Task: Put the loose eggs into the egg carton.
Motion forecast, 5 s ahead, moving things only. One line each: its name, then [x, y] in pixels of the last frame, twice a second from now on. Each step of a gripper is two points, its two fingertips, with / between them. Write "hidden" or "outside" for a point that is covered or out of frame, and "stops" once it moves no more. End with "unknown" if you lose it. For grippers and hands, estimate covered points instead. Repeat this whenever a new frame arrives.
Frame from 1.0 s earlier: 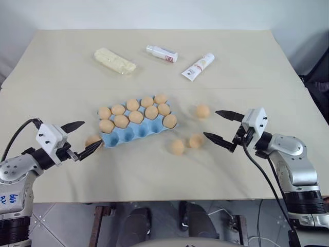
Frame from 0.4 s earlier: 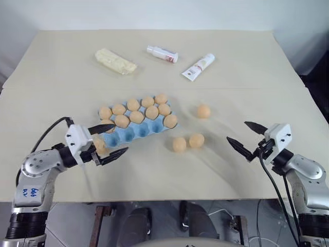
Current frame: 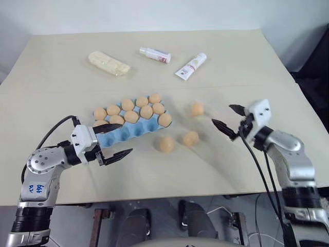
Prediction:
brown egg: [197, 109] [199, 109] [181, 99] [160, 112] [157, 122] [154, 123] [154, 123] [152, 124] stops
brown egg: [191, 138] [193, 140] [190, 139] [193, 140] [197, 141] [193, 138] [195, 139] [192, 132] [171, 120] [138, 121] [136, 129]
brown egg: [167, 145] [167, 145] [168, 146] [173, 144] [177, 144] [174, 142] [176, 143] [174, 145] stops
brown egg: hidden [95, 149] [89, 152] [91, 151] [95, 150] hidden [95, 149] [92, 150] [88, 152] [89, 151] [91, 151]
left gripper: [123, 125]/[133, 149] [119, 128]/[131, 151] [104, 127]/[119, 147] [104, 128]/[119, 148] [110, 128]/[124, 149] [121, 126]/[132, 148] [116, 130]/[128, 151] [106, 131]/[121, 151] [92, 133]/[110, 151] [83, 140]/[103, 155] [95, 136]/[113, 153]
right gripper: [229, 105]/[211, 119] [203, 103]/[191, 112] [184, 93]/[172, 103] [188, 104]/[175, 119] [217, 114]/[203, 132] [229, 129]/[217, 150] [202, 129]/[196, 149] [188, 123]/[185, 139] [167, 112]/[163, 128] [140, 109]/[132, 128] [162, 111]/[155, 135]

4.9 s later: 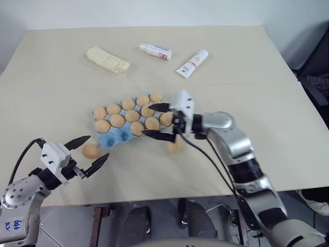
brown egg: [152, 123] [149, 123] [147, 123] [146, 123] [143, 124] hidden [149, 125] [146, 124] [146, 124] [148, 124] [149, 124]
brown egg: [137, 129] [134, 129] [133, 129] [132, 129] [129, 129] [129, 130] [133, 130] [131, 130] [131, 130] [134, 129] [135, 128]
brown egg: [174, 146] [171, 144] [165, 141] [159, 138] [138, 130] [118, 134] [118, 135] [116, 135] [116, 135] [119, 134] [120, 133]
brown egg: [91, 150] [90, 152] [88, 152] [86, 152] [83, 153] [82, 155] [88, 155] [87, 153] [83, 143] [84, 131] [83, 127]
left gripper: [90, 136]/[109, 153] [113, 134]/[125, 155] [102, 136]/[117, 155] [91, 138]/[108, 156] [77, 143]/[97, 157] [69, 149]/[91, 162] [78, 150]/[98, 164] [93, 142]/[112, 159] [71, 138]/[93, 152] [67, 128]/[89, 139] [69, 125]/[89, 132]
right gripper: [148, 107]/[141, 132] [218, 129]/[207, 150] [195, 129]/[186, 149] [171, 128]/[164, 147] [138, 120]/[131, 140] [117, 120]/[112, 143] [152, 119]/[148, 146] [196, 129]/[191, 154] [193, 125]/[188, 151] [186, 127]/[182, 154] [185, 127]/[181, 154]

